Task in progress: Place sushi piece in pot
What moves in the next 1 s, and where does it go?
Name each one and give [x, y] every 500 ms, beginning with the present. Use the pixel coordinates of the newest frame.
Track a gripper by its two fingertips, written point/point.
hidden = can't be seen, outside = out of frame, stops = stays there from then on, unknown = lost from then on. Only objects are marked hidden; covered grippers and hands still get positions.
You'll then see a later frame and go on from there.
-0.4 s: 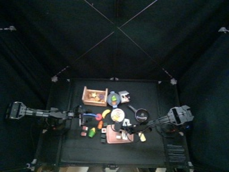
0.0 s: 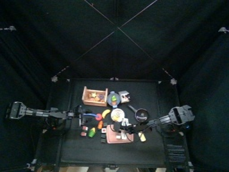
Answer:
sushi piece: [120, 130] [116, 120] [116, 118]
robot's right gripper: [115, 130]/[116, 125] [114, 120]/[115, 116] [114, 118]/[115, 114]

